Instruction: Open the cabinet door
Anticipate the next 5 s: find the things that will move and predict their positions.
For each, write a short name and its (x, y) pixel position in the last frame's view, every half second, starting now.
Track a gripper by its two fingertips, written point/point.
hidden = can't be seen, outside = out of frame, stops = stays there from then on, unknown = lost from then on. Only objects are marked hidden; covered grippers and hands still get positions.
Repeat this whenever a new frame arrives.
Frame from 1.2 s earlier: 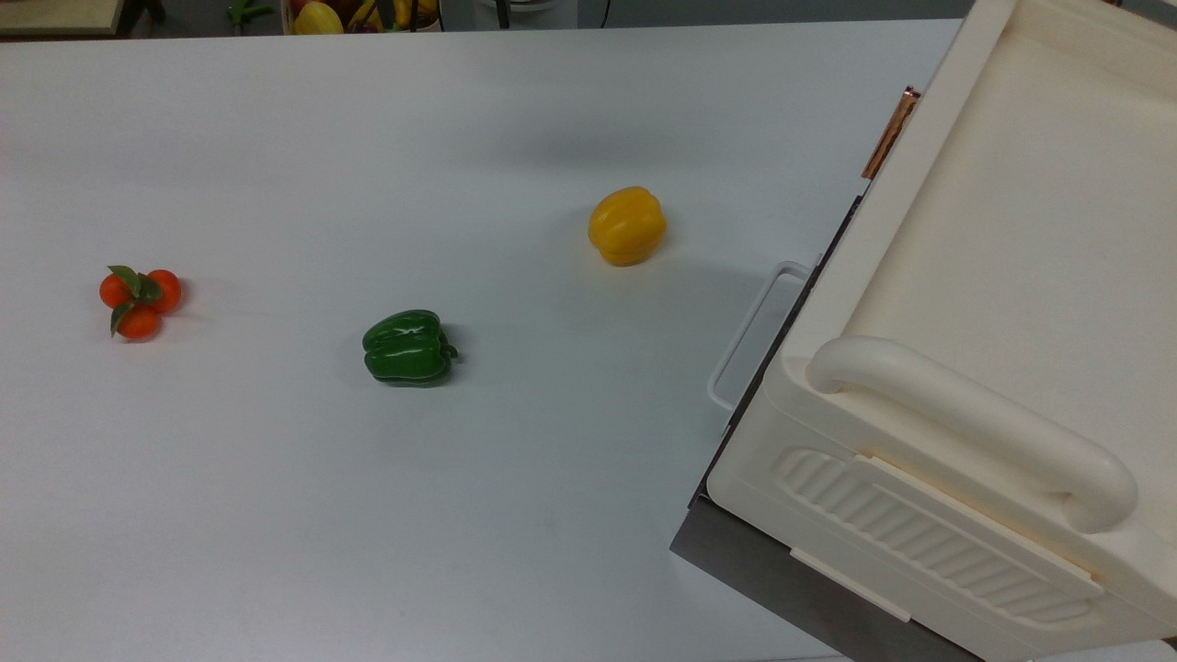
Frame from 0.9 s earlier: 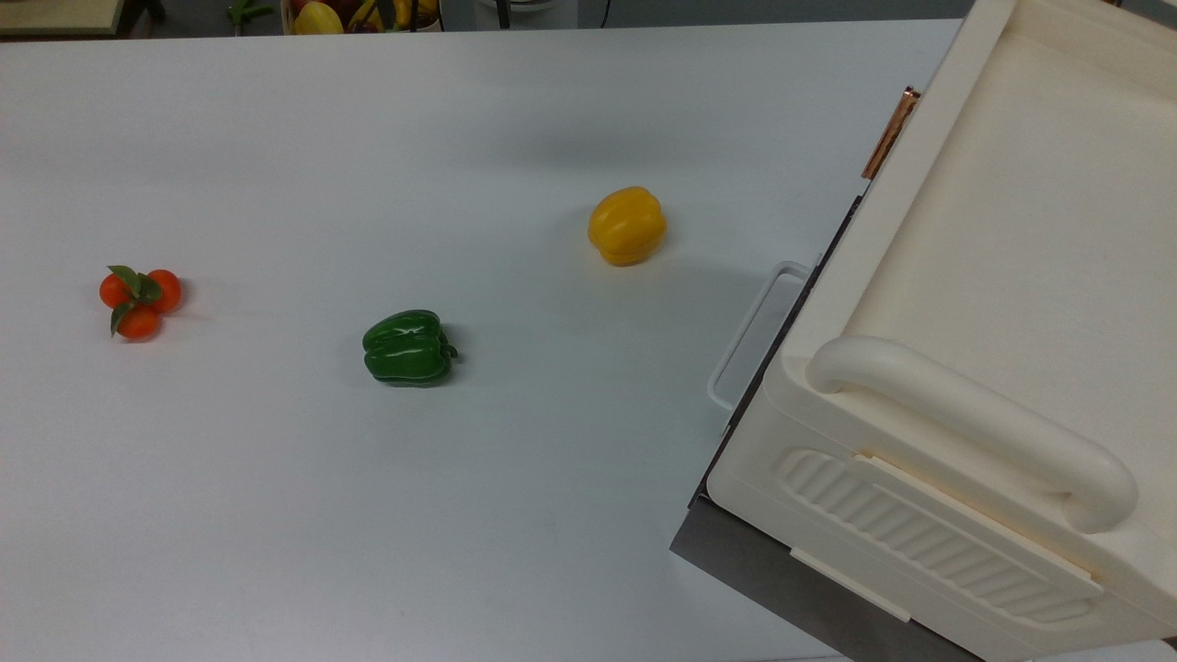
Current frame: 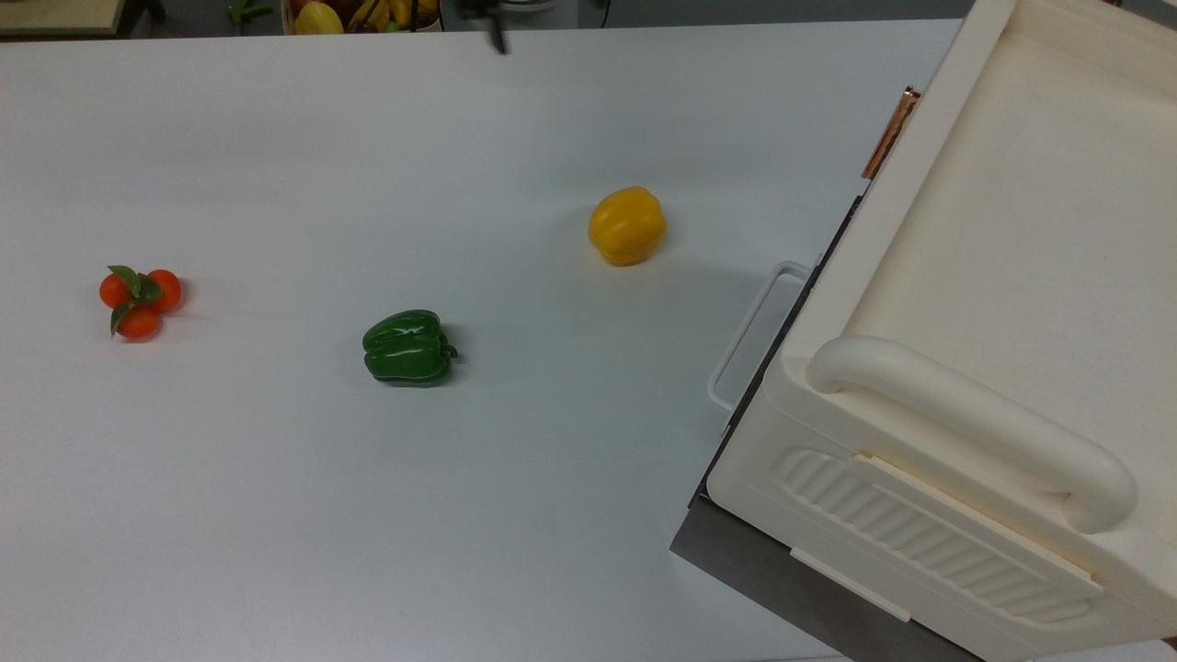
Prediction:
cream cabinet door with copper handle: (851, 228) (851, 228) (851, 228) (851, 228) (851, 228) (855, 228) (854, 227) (830, 229) (768, 234) (700, 245) (648, 267)
gripper: (500, 49)/(593, 8) (669, 69)/(716, 38) (780, 87)/(810, 63) (857, 86)/(867, 77) (874, 112)/(905, 85) (896, 120)/(920, 98) (907, 114)/(917, 105) (857, 98)/(867, 89) (764, 81)/(776, 73) (610, 113)/(612, 112) (512, 172)/(518, 170)

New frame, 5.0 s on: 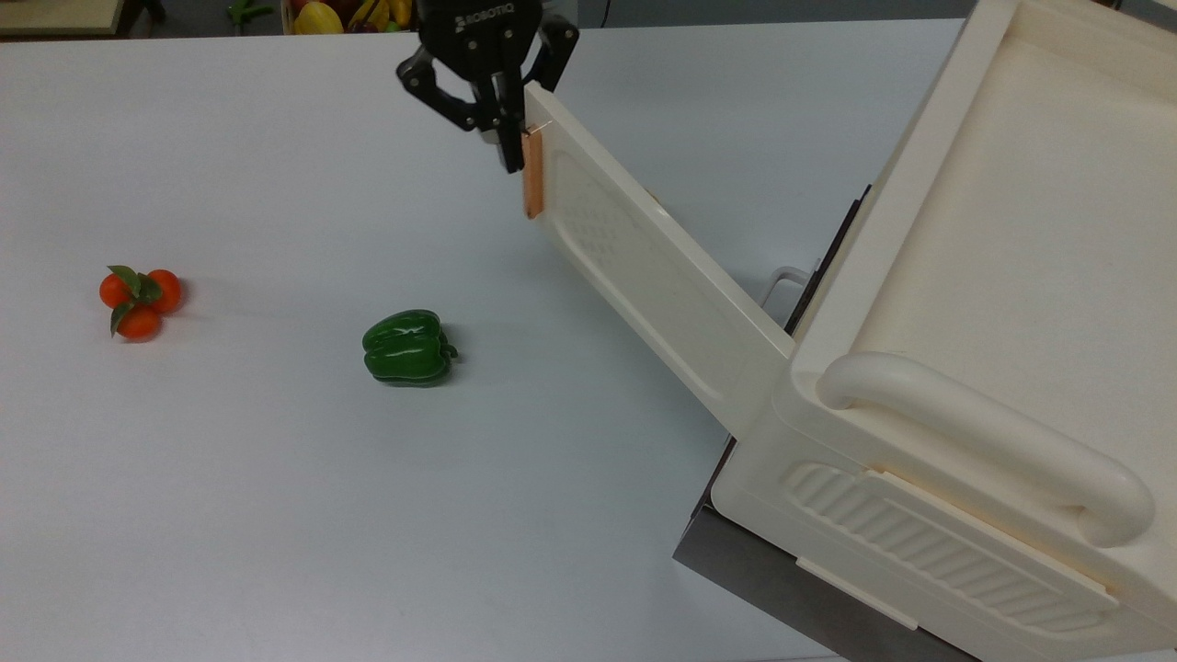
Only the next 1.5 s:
cream cabinet door with copper handle: (651, 265) (621, 293) (605, 307) (603, 309)
gripper: (518, 168)/(524, 166) (459, 217)/(468, 215) (356, 234)/(416, 226) (272, 116)/(368, 102)

